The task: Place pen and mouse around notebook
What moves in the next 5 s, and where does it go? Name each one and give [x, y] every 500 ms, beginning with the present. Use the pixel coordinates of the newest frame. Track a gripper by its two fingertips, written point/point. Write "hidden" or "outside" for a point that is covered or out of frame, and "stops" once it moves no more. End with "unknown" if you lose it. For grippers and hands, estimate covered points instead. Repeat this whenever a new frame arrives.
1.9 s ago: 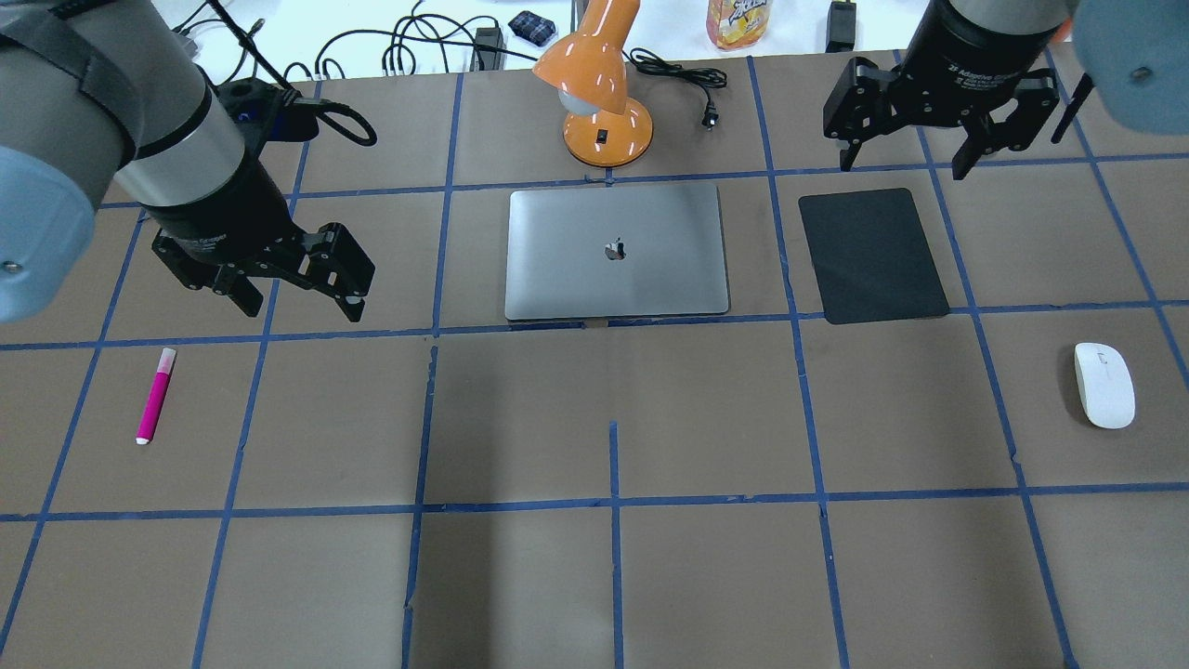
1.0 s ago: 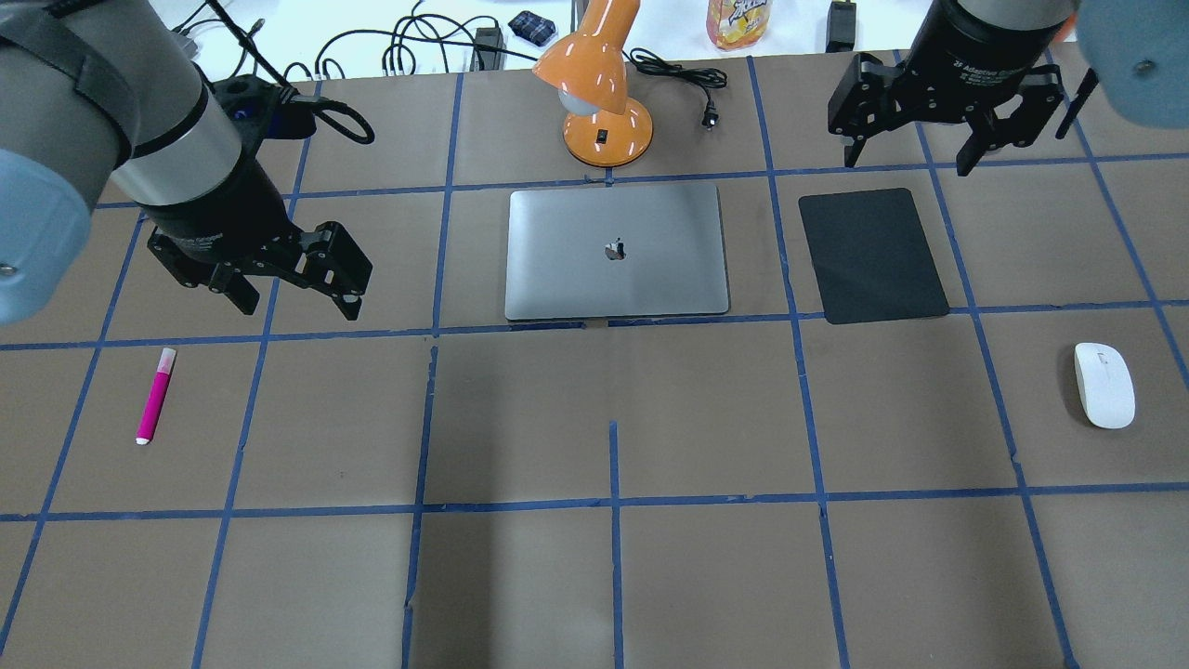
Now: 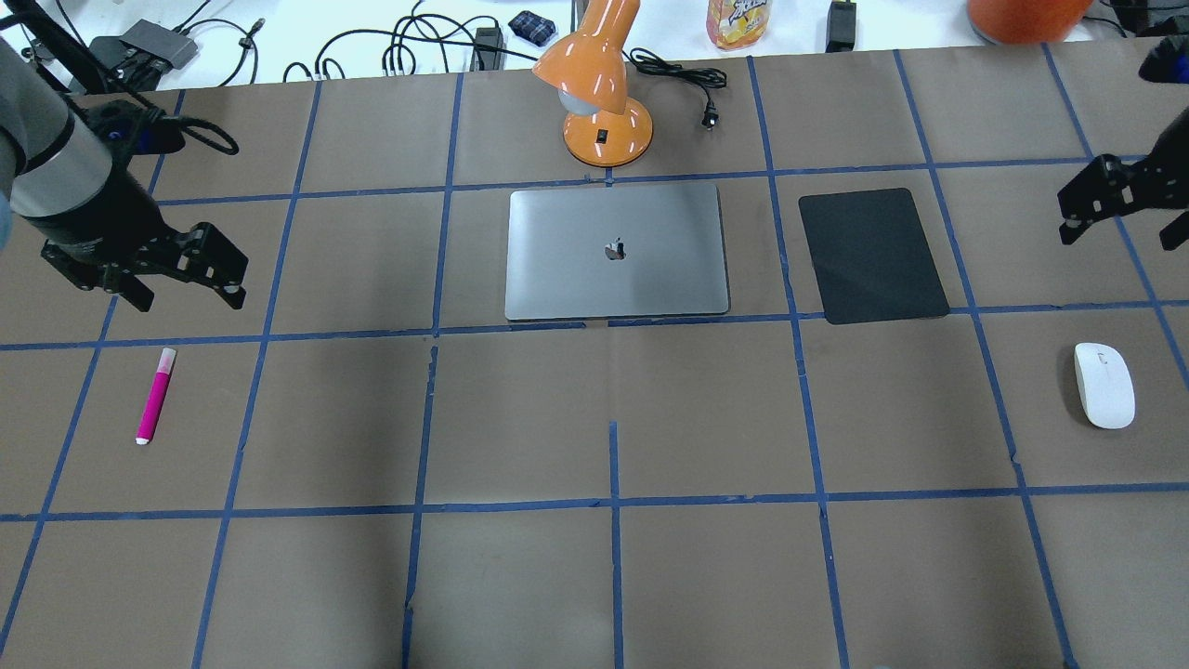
pink pen: [156, 396] [156, 396] [156, 396] [156, 396] [156, 396] [156, 396] [156, 395] [154, 390] [154, 384] [217, 349] [281, 329]
white computer mouse: [1104, 385] [1104, 385] [1104, 385] [1104, 385] [1105, 385] [1109, 360] [1074, 299] [969, 264] [866, 231] [867, 242] [868, 246]
robot's left gripper: [155, 305]/[239, 303] [84, 338]/[159, 337] [83, 362]/[150, 365] [112, 371]/[173, 375] [136, 380]/[185, 384] [144, 380]/[182, 383] [149, 381]/[179, 383] [154, 380]/[165, 380] [152, 371]/[163, 369] [203, 339]/[215, 334] [264, 322]/[274, 315]
robot's right gripper: [1069, 235]/[1163, 241] [1076, 336]/[1155, 336] [1075, 373]/[1147, 372] [1071, 383]/[1143, 383] [1074, 386]/[1136, 387] [1084, 376]/[1133, 376] [1049, 282]/[1098, 277] [910, 227]/[953, 220] [844, 236]/[884, 234] [844, 249]/[884, 247] [849, 244]/[909, 239]

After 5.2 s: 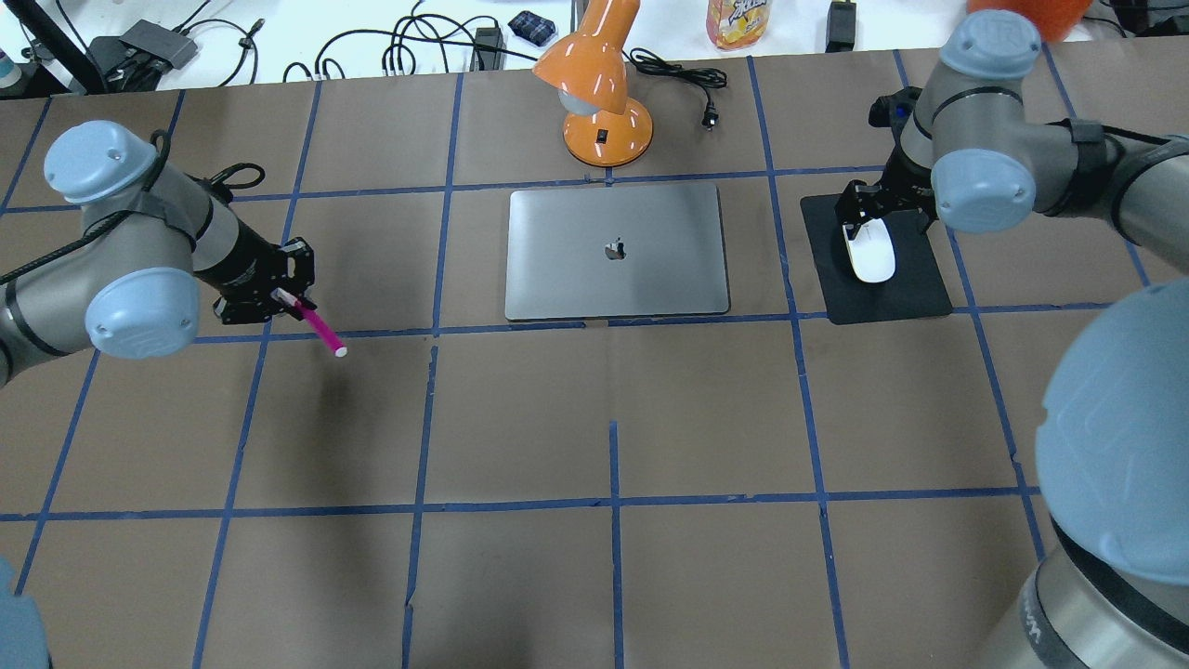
pink pen: [310, 323] [450, 323] [547, 346] [590, 357] [602, 365] stops
robot's left gripper: [301, 315]/[310, 307] [438, 320]/[444, 310] [533, 357]/[536, 346] [576, 363]/[578, 352] [587, 371]/[588, 360] [584, 374]/[586, 363] [584, 383]/[588, 355] [541, 348]/[580, 295] [455, 293]/[522, 260] [364, 264]/[442, 246] [267, 269]/[353, 266]
robot's right gripper: [854, 234]/[918, 229] [852, 203]/[928, 205] [838, 174]/[932, 182] [819, 179]/[923, 183] stops

